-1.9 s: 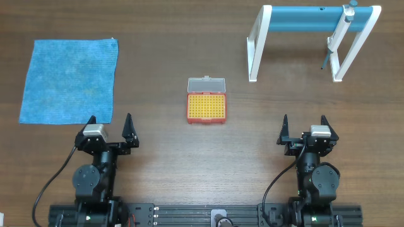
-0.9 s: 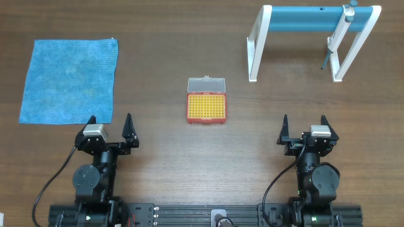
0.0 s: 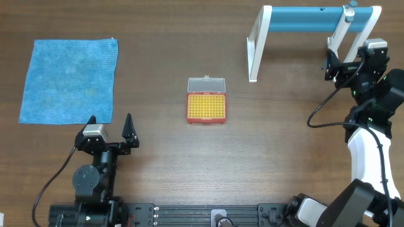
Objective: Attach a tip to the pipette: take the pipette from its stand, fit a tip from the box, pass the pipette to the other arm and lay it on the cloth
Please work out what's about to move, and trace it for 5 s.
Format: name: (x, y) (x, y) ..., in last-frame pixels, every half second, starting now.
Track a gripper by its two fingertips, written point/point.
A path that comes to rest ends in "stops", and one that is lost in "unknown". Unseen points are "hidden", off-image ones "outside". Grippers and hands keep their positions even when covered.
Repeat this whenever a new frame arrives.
white and blue pipette: (340, 32) (340, 31) (341, 31) (344, 28) (316, 32) (219, 77) (204, 84) stops
robot's right gripper: (331, 49)/(365, 47) (324, 42)/(356, 39) (326, 34)/(350, 32) (336, 34)/(339, 34) (316, 23)/(319, 22) (199, 91)/(201, 89) (200, 84)/(201, 82) stops

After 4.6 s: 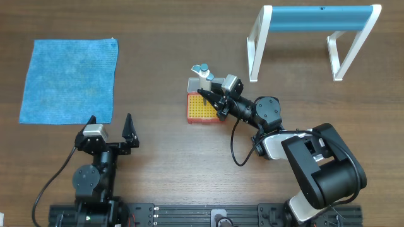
white and blue pipette: (205, 83) (205, 83) (204, 82) (200, 77) (181, 52) (169, 40) (166, 39) (167, 46) (168, 57) (169, 67) (162, 67)
yellow pipette tip: (205, 105) (205, 105) (205, 105) (203, 102) (195, 85) (187, 79) (183, 82) (183, 92) (184, 104) (186, 116) (178, 114)
robot's left gripper: (95, 113)/(128, 112) (95, 113)/(128, 112) (95, 113)/(128, 112) (95, 113)/(128, 112) (95, 113)/(128, 112) (95, 113)/(128, 112) (111, 113)/(133, 112) (106, 86)/(137, 82) (143, 41)/(166, 60) (157, 41)/(168, 67) (158, 43)/(166, 64)
robot's right gripper: (201, 87)/(203, 84) (201, 86)/(203, 84) (201, 86)/(203, 83) (200, 86)/(202, 84) (196, 72)/(198, 70) (165, 47)/(167, 44) (165, 47)/(167, 45) (162, 52)/(164, 49) (183, 60)/(184, 57) (167, 80)/(166, 77) (158, 81)/(157, 78)

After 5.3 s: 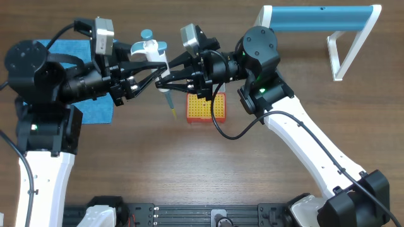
white and blue pipette: (159, 66) (155, 68) (126, 69) (80, 64) (72, 63) (81, 75) (79, 80) stops
yellow pipette tip: (174, 115) (171, 126) (141, 127) (92, 118) (76, 112) (81, 117) hidden hidden (78, 124) stops
robot's left gripper: (161, 50)/(165, 61) (162, 51)/(164, 58) (123, 67)/(129, 67) (72, 35)/(79, 34) (72, 49)/(78, 49) (80, 60)/(86, 59) (77, 66)/(96, 64) (61, 21)/(95, 22) outside (60, 89)/(108, 94) (103, 112)/(136, 113)
robot's right gripper: (156, 80)/(156, 76) (162, 91)/(158, 64) (199, 56)/(218, 48) (278, 75)/(315, 67) (280, 107)/(312, 105) (267, 110)/(295, 110) stops

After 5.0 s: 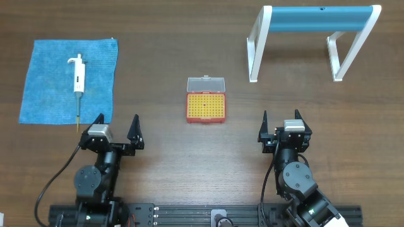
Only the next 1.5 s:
robot's right gripper: (266, 112)/(294, 111) (266, 112)/(294, 111) (295, 115)/(321, 118) (294, 115)/(321, 118)

